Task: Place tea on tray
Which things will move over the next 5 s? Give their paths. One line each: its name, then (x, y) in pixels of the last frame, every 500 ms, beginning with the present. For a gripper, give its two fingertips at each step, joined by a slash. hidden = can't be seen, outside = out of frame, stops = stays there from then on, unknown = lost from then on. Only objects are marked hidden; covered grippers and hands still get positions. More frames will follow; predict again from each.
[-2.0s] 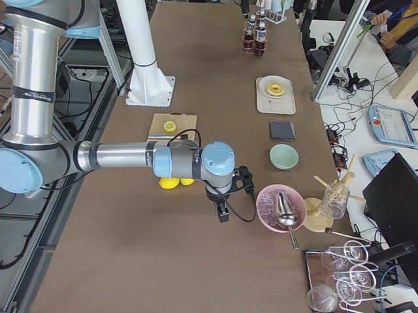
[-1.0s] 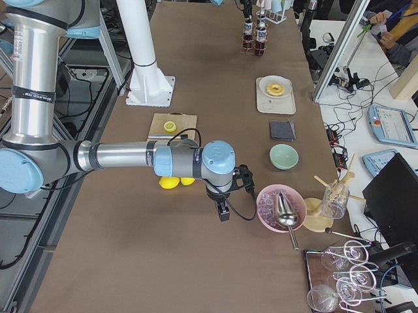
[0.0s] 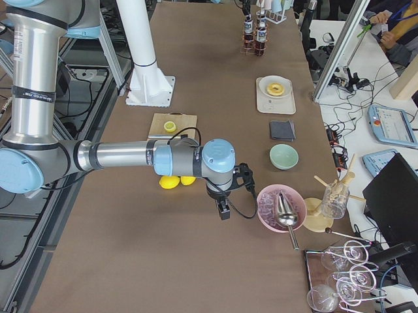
dark tea bottle with white cap: (248, 32) (248, 19) (248, 6) (244, 13) (239, 27) (235, 51) (231, 65) (227, 73) (225, 76) (223, 79) (222, 80)
right gripper: (248, 18)/(248, 15) outside outside outside (241, 10)/(241, 6) (237, 35)/(237, 32) (232, 50)/(232, 47) (229, 59)/(229, 56) (226, 62)/(226, 59) (223, 65)/(223, 62) (222, 67)/(222, 63)

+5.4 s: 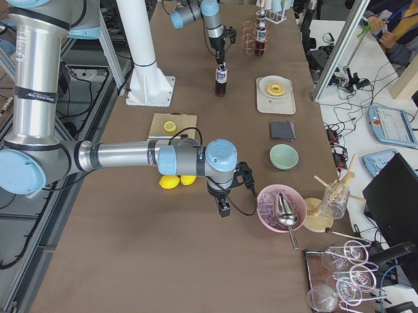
dark tea bottle with white cap: (221, 81) (221, 81) (221, 81) (221, 81) (221, 81) (221, 81) (221, 81) (222, 80) (223, 79) (230, 79) (253, 80)
left gripper: (225, 217)/(224, 211) (232, 180)/(231, 174) (239, 143)/(238, 137) (246, 106)/(245, 101) (233, 79)/(232, 74) (227, 69)/(226, 64) (223, 64)/(223, 59) (224, 64)/(223, 60) (224, 65)/(224, 62) (232, 66)/(232, 63) (256, 66)/(256, 63)
right gripper: (221, 68)/(221, 64) (224, 57)/(224, 53) (227, 46)/(227, 42) (231, 36)/(231, 31) outside outside outside outside outside outside outside

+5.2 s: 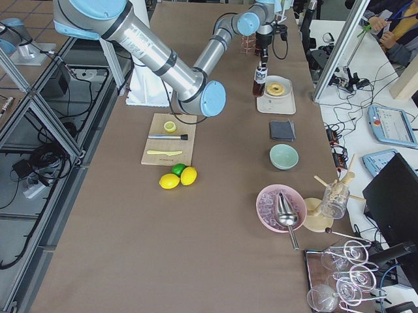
dark tea bottle with white cap: (260, 81) (271, 88) (280, 95) stops
left gripper: (264, 67)/(264, 63) (276, 74)/(276, 71) (286, 81)/(286, 77) (286, 80)/(286, 76) (286, 81)/(285, 75) (282, 87)/(281, 82) (267, 131)/(264, 130) (252, 176)/(247, 177) (240, 196)/(234, 197) (233, 207)/(227, 207) (231, 209)/(226, 208)

